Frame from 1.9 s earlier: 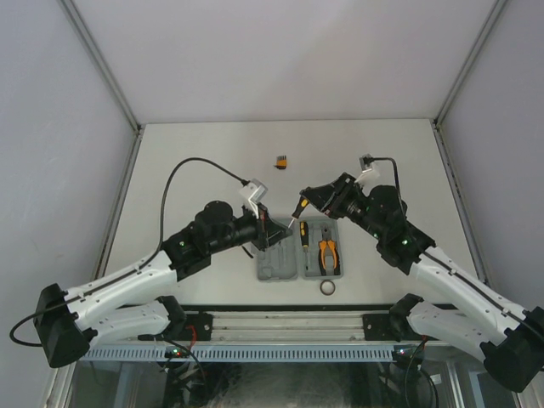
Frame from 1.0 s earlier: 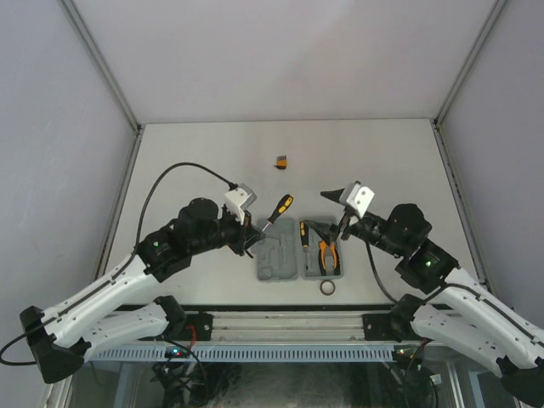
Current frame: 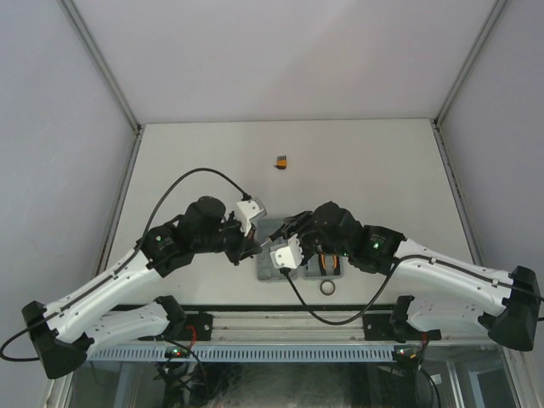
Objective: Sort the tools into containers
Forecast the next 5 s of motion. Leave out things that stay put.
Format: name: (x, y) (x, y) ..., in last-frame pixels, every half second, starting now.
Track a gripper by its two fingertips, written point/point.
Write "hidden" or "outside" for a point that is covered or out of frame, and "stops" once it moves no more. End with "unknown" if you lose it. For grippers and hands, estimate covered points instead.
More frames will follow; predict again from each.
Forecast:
black and yellow screwdriver: (279, 235) (281, 236) (281, 231) (274, 222) (264, 223) (262, 227) (261, 229) (263, 232) (266, 237) (267, 239) (273, 237)
robot's left gripper: (261, 249)/(261, 249) (258, 243)/(264, 253) (236, 217)/(250, 230) (226, 202)/(243, 210) (244, 198)/(255, 204) (247, 198)/(254, 202) (256, 202)/(256, 202) (257, 207)/(257, 207) (265, 213)/(265, 213) stops
robot's right gripper: (287, 234)/(284, 222) (291, 232)/(289, 225) (298, 242)/(301, 236) (278, 241)/(282, 237) (268, 243)/(272, 238) (263, 247)/(266, 242) (263, 248)/(266, 242) (265, 246)/(275, 233) (260, 240)/(268, 230) (265, 240)/(271, 233) (266, 237)/(266, 236)

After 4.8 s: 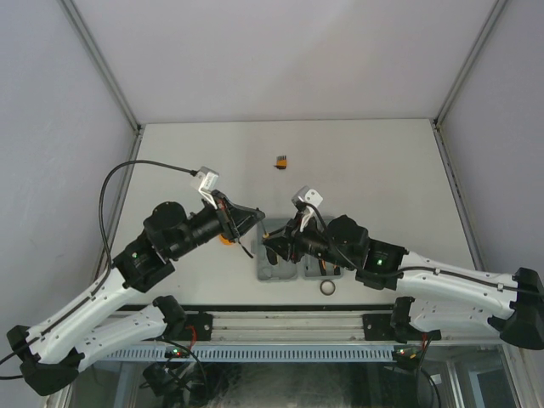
black and yellow screwdriver: (267, 238) (285, 235) (304, 232) (317, 229) (319, 231) (320, 234) (320, 234) (321, 237) (325, 243) (324, 247) (321, 250)
robot's left gripper: (264, 213)/(264, 213) (251, 209)/(263, 215) (231, 207)/(247, 209) (242, 233)/(255, 233) (249, 242)/(259, 242) (257, 244)/(259, 244) (254, 242)/(254, 242) (254, 246)/(254, 246) (254, 249)/(261, 248) (247, 242)/(258, 240) (244, 240)/(255, 239)
robot's right gripper: (264, 238)/(266, 236) (278, 230)/(279, 230) (306, 226)/(307, 226) (316, 231)/(317, 231) (321, 233)/(322, 233) (321, 234)/(322, 234) (321, 234)/(322, 234) (321, 235)/(321, 235) (326, 237)/(327, 237) (321, 247)/(322, 247) (317, 248)/(318, 248)

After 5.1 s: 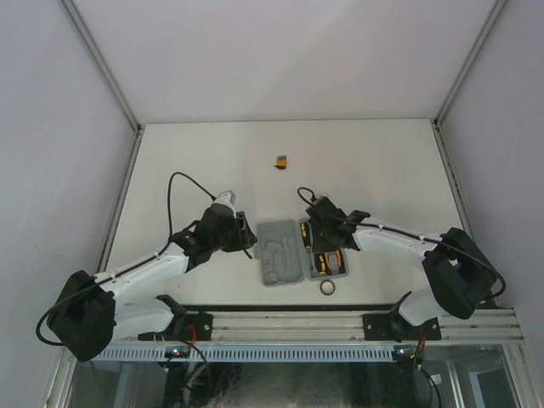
robot's left gripper: (244, 240)/(255, 238) (244, 240)/(255, 238) (245, 239)/(256, 237) (245, 240)/(256, 238) (243, 239)/(255, 237) (246, 243)/(258, 241) (255, 244)/(260, 243) (260, 242)/(260, 242) (260, 241)/(260, 241) (257, 238)/(257, 238) (253, 241)/(259, 238)
robot's right gripper: (316, 249)/(318, 248) (315, 251)/(321, 250) (315, 243)/(318, 242) (315, 246)/(317, 246) (316, 247)/(317, 246) (315, 248)/(316, 247) (315, 247)/(316, 247) (315, 252)/(316, 252) (313, 252)/(318, 252) (318, 247)/(325, 246) (314, 263)/(334, 260)

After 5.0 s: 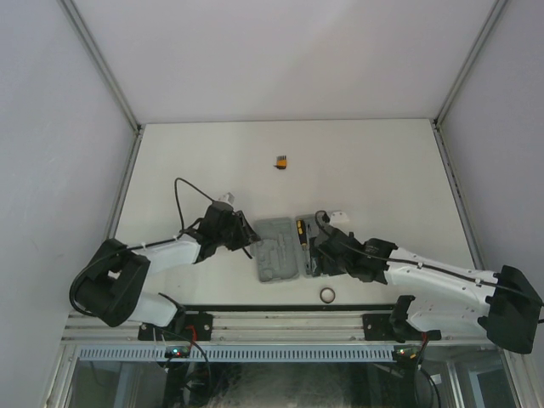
black tape roll: (327, 295) (327, 295) hidden hidden hidden hidden hidden (269, 271) stops
robot's left gripper: (252, 241)/(259, 238) (252, 229)/(261, 226) (250, 228)/(259, 225) (250, 227)/(259, 225) (248, 225)/(257, 223) (245, 223)/(255, 221) (224, 225)/(234, 221) (220, 230)/(230, 225) (222, 232)/(232, 227) (225, 234)/(234, 230) (237, 243)/(246, 241)
robot's right gripper: (313, 266)/(335, 263) (314, 290)/(336, 286) (319, 300)/(338, 296) (319, 297)/(335, 294) (323, 295)/(335, 293) (314, 275)/(326, 274) (276, 256)/(287, 253) (265, 270)/(275, 267) (263, 269)/(279, 264) (296, 248)/(304, 246) (316, 249)/(321, 249)

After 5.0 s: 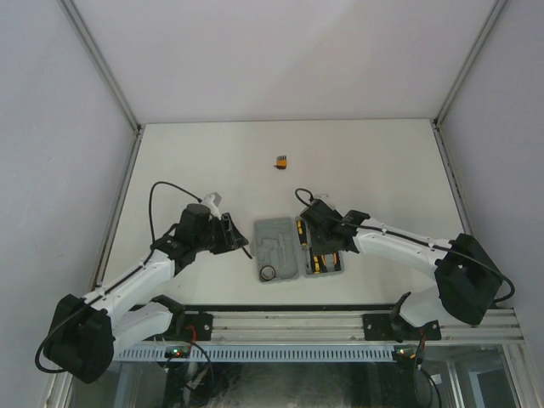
black and yellow screwdriver: (314, 249) (314, 249) (314, 249) (314, 249) (309, 250) (303, 251) (302, 252) (302, 252) (304, 252) (314, 249) (326, 246)
open grey tool case: (298, 247) (298, 247) (298, 247) (298, 247) (294, 249) (287, 251) (286, 252) (286, 252) (288, 251) (298, 247) (311, 244)
black tape roll: (268, 273) (268, 273) (268, 273) (268, 273) (264, 275) (259, 278) (258, 279) (258, 279) (259, 277) (268, 272) (281, 269)
orange-handled pliers: (327, 248) (327, 248) (327, 248) (327, 248) (322, 248) (317, 249) (315, 249) (315, 249) (317, 249) (327, 246) (340, 243)
black and yellow screwdriver: (303, 241) (303, 241) (303, 241) (303, 241) (298, 243) (292, 245) (291, 246) (291, 246) (293, 245) (303, 241) (316, 239)
robot's left gripper: (237, 243)/(247, 241) (237, 244)/(247, 242) (237, 244)/(247, 242) (238, 244)/(247, 242) (240, 242)/(248, 240) (239, 241)/(246, 240) (235, 244)/(242, 242) (243, 248)/(247, 248) (242, 248)/(250, 247) (245, 238)/(257, 237) (251, 243)/(262, 242)
robot's right gripper: (316, 250)/(321, 249) (313, 246)/(316, 245) (313, 247)/(315, 247) (313, 249)/(315, 249) (311, 253)/(311, 253) (304, 256)/(305, 256) (304, 256)/(304, 256) (302, 256)/(303, 256) (306, 254)/(307, 254) (318, 246)/(321, 246) (323, 233)/(336, 231)

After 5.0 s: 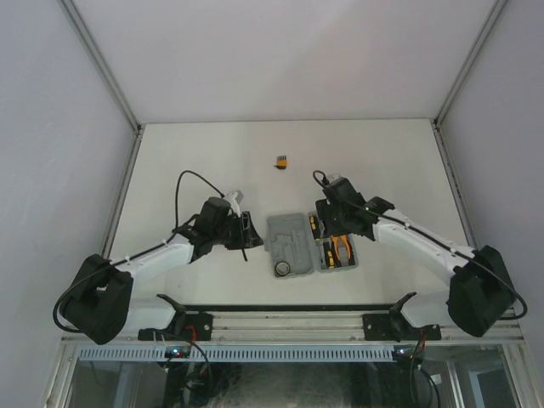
black and yellow screwdriver: (327, 246) (327, 246) (326, 246) (317, 248) (329, 258) (339, 266) (331, 262) (324, 259) (322, 252) (322, 243) (322, 243)
open grey tool case: (312, 244) (311, 244) (310, 243) (301, 246) (311, 255) (323, 260) (316, 257) (309, 255) (306, 250) (305, 244) (305, 244)
black tape roll: (282, 269) (281, 268) (279, 267) (271, 271) (281, 281) (288, 281) (282, 279) (275, 278) (276, 275) (281, 274) (281, 274)
orange-handled pliers: (341, 243) (340, 244) (339, 245) (330, 247) (341, 255) (352, 265) (345, 261) (338, 258) (335, 249) (334, 240) (334, 240)
black and yellow screwdriver: (317, 239) (316, 239) (316, 239) (307, 241) (314, 248) hidden hidden (313, 250) (311, 244) (310, 238) (310, 238)
robot's left gripper: (252, 243)/(263, 242) (262, 243)/(271, 242) (267, 244)/(268, 244) (255, 245)/(255, 245) (270, 258)/(270, 258) (280, 253)/(280, 253) (271, 244)/(271, 244) (264, 249)/(264, 249) (262, 249)/(263, 249) (265, 255)/(271, 254) (256, 249)/(263, 247)
robot's right gripper: (323, 231)/(336, 229) (322, 240)/(335, 238) (322, 242)/(335, 241) (324, 249)/(335, 248) (323, 251)/(334, 250) (314, 265)/(326, 263) (334, 260)/(346, 260) (352, 265)/(358, 266) (348, 254)/(349, 255) (349, 233)/(353, 234) (342, 217)/(357, 218)

